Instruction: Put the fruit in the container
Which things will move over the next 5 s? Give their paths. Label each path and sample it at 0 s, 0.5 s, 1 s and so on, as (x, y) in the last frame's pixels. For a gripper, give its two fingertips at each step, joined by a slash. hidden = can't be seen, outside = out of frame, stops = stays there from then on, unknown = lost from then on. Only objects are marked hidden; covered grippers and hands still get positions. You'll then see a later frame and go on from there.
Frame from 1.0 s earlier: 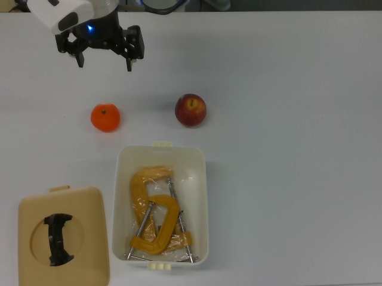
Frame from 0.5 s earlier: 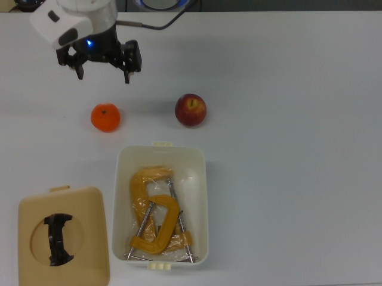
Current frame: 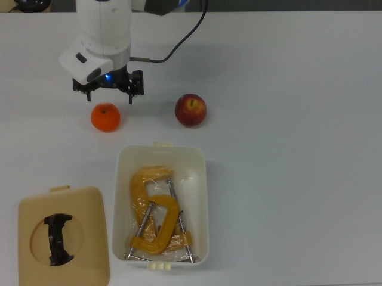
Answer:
orange: (106, 117) (106, 117) (101, 118) (105, 112) (131, 145) (147, 178) (149, 185) stops
gripper: (92, 99)/(130, 101) (93, 110)/(128, 111) (90, 119)/(118, 122) (89, 109)/(121, 115) (124, 142)/(154, 153) (128, 157)/(163, 175) (145, 123)/(184, 134) (166, 106)/(202, 111) (170, 110)/(203, 113) (176, 109)/(206, 111) (175, 114)/(206, 119)

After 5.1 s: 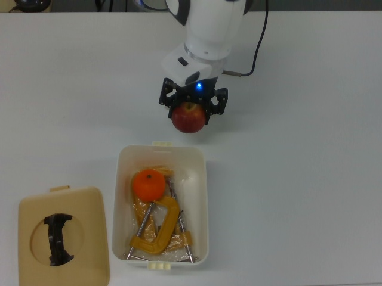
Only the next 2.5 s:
red apple: (189, 116) (177, 133) (169, 167) (184, 183) stops
gripper: (174, 116)/(206, 121) (160, 130)/(197, 141) (148, 152)/(186, 168) (148, 125)/(188, 132) (112, 77)/(156, 79) (79, 54)/(124, 55)

